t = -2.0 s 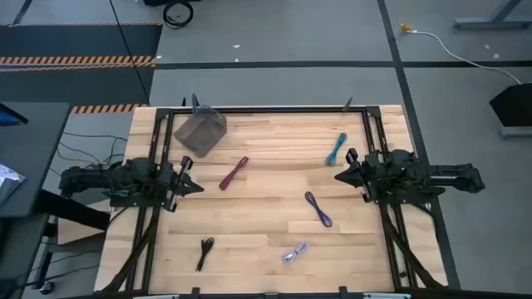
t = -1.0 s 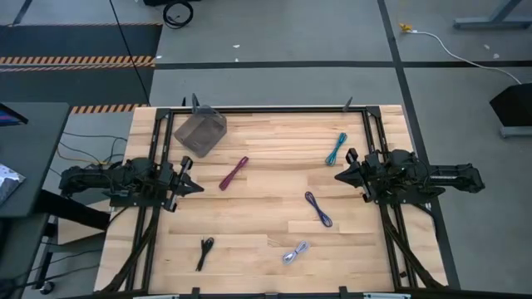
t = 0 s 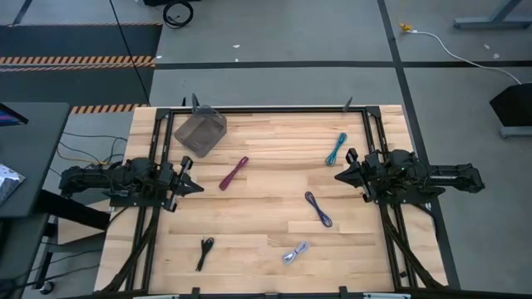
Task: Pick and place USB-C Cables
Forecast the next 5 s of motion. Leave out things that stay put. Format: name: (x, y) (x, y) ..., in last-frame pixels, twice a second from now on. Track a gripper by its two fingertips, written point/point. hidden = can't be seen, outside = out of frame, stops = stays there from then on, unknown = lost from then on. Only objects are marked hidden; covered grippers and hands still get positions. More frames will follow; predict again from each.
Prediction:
magenta coiled cable: (234, 173) (234, 173) (234, 173) (234, 173) (234, 173) (234, 173) (234, 173) (237, 173) (245, 170) (236, 156) (219, 138)
robot's left gripper: (203, 190)/(203, 190) (204, 190)/(203, 190) (203, 190)/(203, 190) (203, 188)/(203, 189) (208, 174)/(208, 180) (219, 171)/(223, 182) (222, 173)/(228, 182) (225, 174)/(232, 182) (233, 178)/(234, 179) (231, 164)/(232, 165) (209, 147)/(210, 147)

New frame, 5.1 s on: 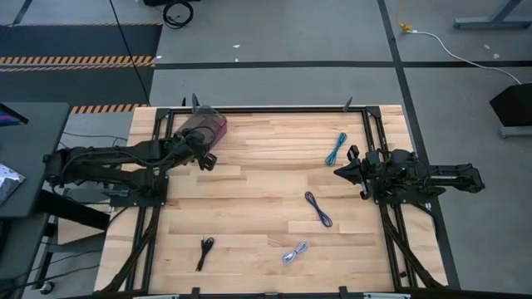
magenta coiled cable: (215, 135) (214, 135) (207, 131) (200, 127) hidden hidden (200, 135) stops
robot's left gripper: (208, 145)/(209, 146) (206, 142)/(207, 143) (195, 129)/(196, 130) (189, 130)/(191, 131) (187, 130)/(196, 135) (210, 149)/(217, 155) (201, 213)/(208, 219) (201, 254)/(210, 258) (200, 257)/(209, 260) (199, 255)/(207, 258) (201, 240)/(202, 241)
robot's right gripper: (334, 172)/(334, 172) (333, 172)/(333, 172) (333, 172)/(333, 171) (332, 173)/(332, 173) (332, 173)/(332, 173) (330, 176)/(330, 175) (329, 167)/(329, 166) (333, 166)/(333, 164) (330, 168)/(331, 156) (330, 173)/(330, 161) (331, 176)/(329, 164)

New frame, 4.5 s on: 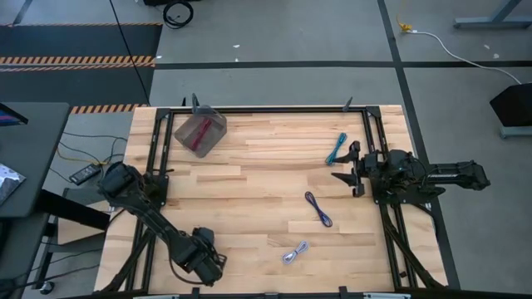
black coiled cable: hidden hidden (208, 169) (203, 146) (197, 128) stops
robot's left gripper: (199, 255)/(207, 258) (201, 240)/(202, 241) (205, 184)/(206, 185) (203, 141)/(204, 142) (192, 126)/(192, 127) (198, 127)/(198, 128) (194, 124)/(202, 130) (241, 138)/(246, 145) (267, 198)/(269, 208) (265, 203)/(268, 214) (265, 197)/(268, 208)
robot's right gripper: (330, 173)/(330, 161) (331, 176)/(329, 164) (330, 176)/(328, 164) (330, 169)/(329, 158) (329, 172)/(328, 161) (328, 173)/(328, 163) (328, 175)/(328, 165) (329, 174)/(328, 164) (330, 176)/(328, 166) (322, 187)/(319, 176) (318, 203)/(321, 194)

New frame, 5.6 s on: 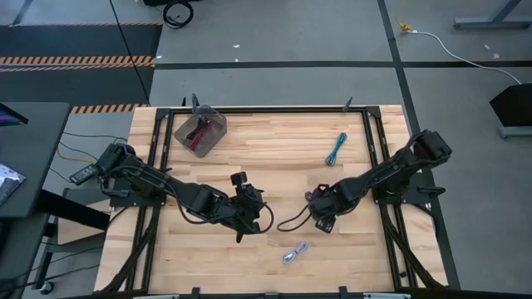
dark blue coiled cable: hidden (313, 213) (310, 200) (292, 197) (287, 183) (276, 183) (272, 188) (260, 176) (232, 145) (219, 136) (207, 129)
robot's left gripper: (264, 191)/(267, 202) (263, 191)/(266, 202) (260, 190)/(263, 200) (255, 180)/(258, 190) (260, 180)/(259, 191) (263, 171)/(261, 181) (262, 173)/(262, 176) (253, 172)/(253, 172) (215, 147)/(215, 147) (198, 133)/(199, 134) (198, 126)/(199, 126)
robot's right gripper: (325, 218)/(329, 209) (324, 218)/(326, 211) (322, 205)/(322, 204) (307, 196)/(306, 195) (301, 183)/(301, 183) (288, 187)/(288, 186) (287, 191)/(287, 189) (290, 193)/(289, 184) (301, 198)/(301, 181) (313, 204)/(313, 189) (316, 203)/(315, 188)

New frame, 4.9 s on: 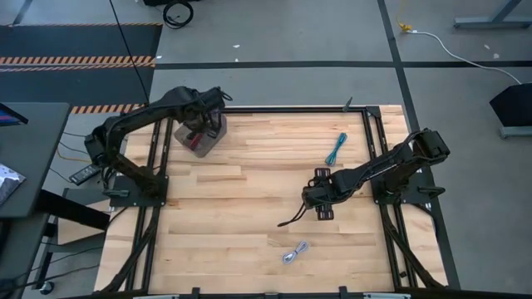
pale lavender coiled cable: (295, 252) (295, 252) (295, 252) (295, 252) (295, 252) (295, 252) (295, 252) (295, 251) (293, 241) (280, 216) (269, 193)
robot's left gripper: (199, 126)/(199, 127) (195, 138)/(196, 139) (193, 140)/(199, 142) (213, 127)/(222, 131) (264, 152)/(268, 161) (265, 192)/(269, 204) (269, 200)/(273, 211) (269, 203)/(273, 214) (265, 213)/(268, 225) (257, 205)/(259, 217) (258, 183)/(260, 194)
robot's right gripper: (317, 203)/(316, 188) (315, 202)/(315, 187) (314, 202)/(313, 188) (312, 202)/(311, 187) (312, 191)/(310, 177) (315, 244)/(305, 229) (310, 250)/(303, 236) (303, 254)/(298, 241) (298, 241)/(298, 240) (284, 215)/(284, 214) (277, 193)/(277, 192)

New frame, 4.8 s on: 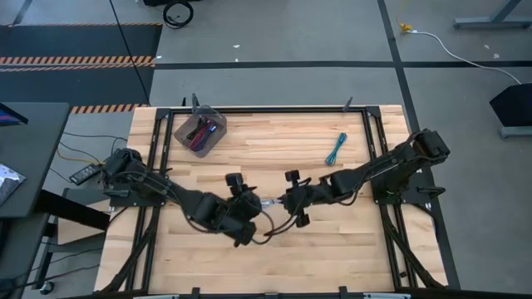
pale lavender coiled cable: (271, 202) (265, 179) (262, 182) (261, 185) hidden hidden hidden hidden hidden (210, 135) (210, 135)
robot's left gripper: (256, 187)/(259, 198) (257, 178)/(260, 192) (257, 173)/(261, 188) (257, 186)/(257, 188) (248, 178)/(249, 180) (216, 136)/(216, 138) (208, 125)/(210, 127) (204, 118)/(207, 120) (203, 116)/(210, 122) (221, 125)/(227, 132) (255, 149)/(259, 157)
robot's right gripper: (278, 201)/(278, 200) (274, 180)/(274, 179) (269, 184)/(269, 183) (269, 186)/(269, 184) (275, 184)/(273, 175) (284, 169)/(286, 154) (286, 169)/(288, 155) (287, 170)/(289, 157) (287, 173)/(288, 160) (288, 174)/(289, 161) (300, 160)/(304, 148)

